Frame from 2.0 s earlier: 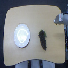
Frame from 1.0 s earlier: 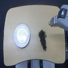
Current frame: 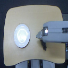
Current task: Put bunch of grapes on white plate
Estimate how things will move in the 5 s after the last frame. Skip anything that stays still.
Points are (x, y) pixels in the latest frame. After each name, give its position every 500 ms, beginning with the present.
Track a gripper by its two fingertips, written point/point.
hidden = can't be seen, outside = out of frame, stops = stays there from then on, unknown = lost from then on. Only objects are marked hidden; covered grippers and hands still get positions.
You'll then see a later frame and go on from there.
bunch of dark grapes: (43, 39) (43, 39) (43, 39) (43, 39) (42, 39) (42, 38) (42, 38) (42, 38) (42, 38) (41, 37) (37, 33)
grey robot gripper: (38, 39)/(47, 39) (38, 39)/(46, 40) (38, 37)/(47, 37) (38, 36)/(46, 37) (36, 37)/(45, 37) (37, 36)/(45, 36) (38, 36)/(45, 36) (39, 36)/(43, 36) (40, 36)/(42, 36) (39, 35)/(42, 35) (35, 31)/(37, 31)

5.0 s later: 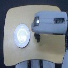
bunch of dark grapes: (37, 33) (28, 35) (20, 39) (17, 41) (17, 40) (18, 39) (19, 38) (21, 38) (21, 38) stops
grey robot gripper: (35, 31)/(37, 31) (26, 33)/(28, 33) (18, 37)/(20, 37) (15, 39)/(17, 38) (15, 37)/(18, 37) (17, 36)/(19, 36) (18, 36)/(21, 35) (20, 36)/(22, 35) (20, 36)/(23, 35) (18, 36)/(25, 35) (17, 35)/(25, 34)

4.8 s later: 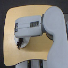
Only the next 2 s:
grey robot gripper: (18, 36)/(26, 35) (16, 33)/(24, 33) (13, 31)/(22, 30) (17, 27)/(26, 28) (21, 24)/(31, 25)

